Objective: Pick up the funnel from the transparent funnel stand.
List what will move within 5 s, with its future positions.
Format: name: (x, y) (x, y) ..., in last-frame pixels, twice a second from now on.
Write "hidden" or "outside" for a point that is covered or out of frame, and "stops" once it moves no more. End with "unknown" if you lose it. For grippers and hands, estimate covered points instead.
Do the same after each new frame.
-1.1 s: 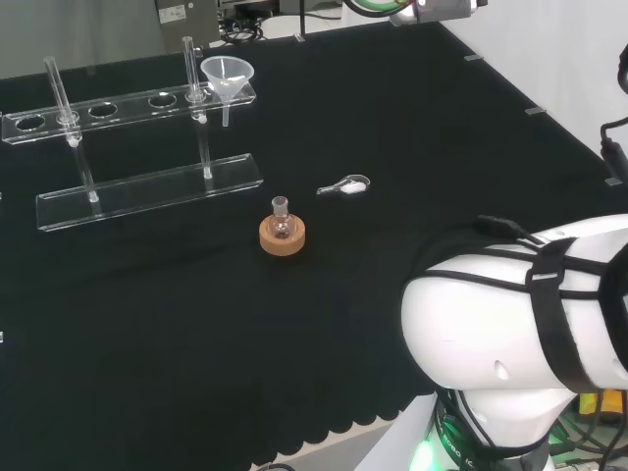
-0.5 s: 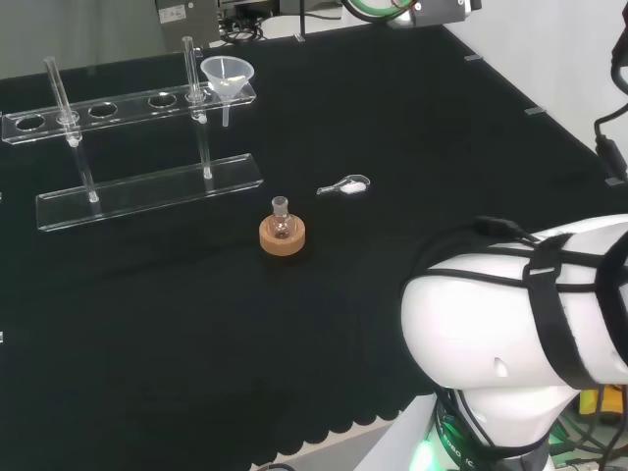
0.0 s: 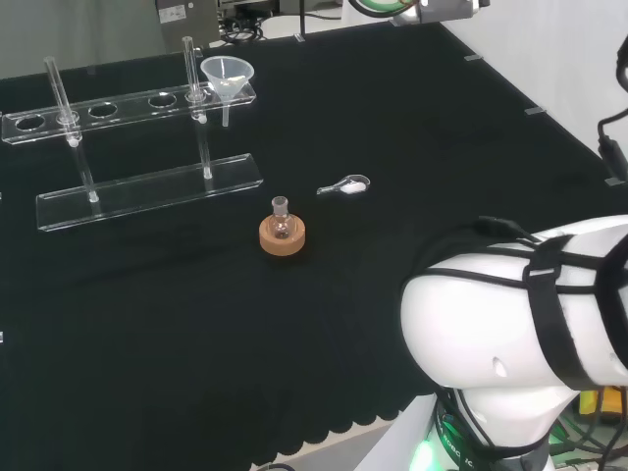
robot's hand: outside outside outside outside (230, 9) (223, 35) (217, 48) (219, 53) (224, 62) (222, 67) (220, 73)

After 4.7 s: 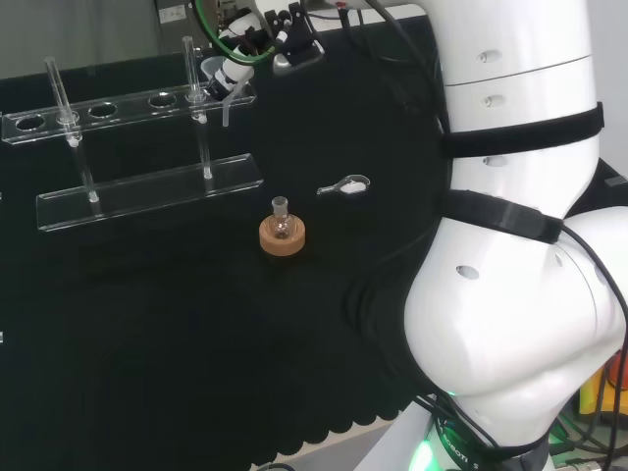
translucent plastic funnel: (227, 82) (227, 82) (227, 83) (227, 85) (227, 85) (227, 85) (227, 85) (228, 88) (228, 85) (226, 64) (228, 44)
robot's hand: (219, 70) (221, 74) (232, 78) (233, 74) (227, 67) (221, 60) (214, 76) (232, 86) (247, 92) (244, 63) (250, 44)

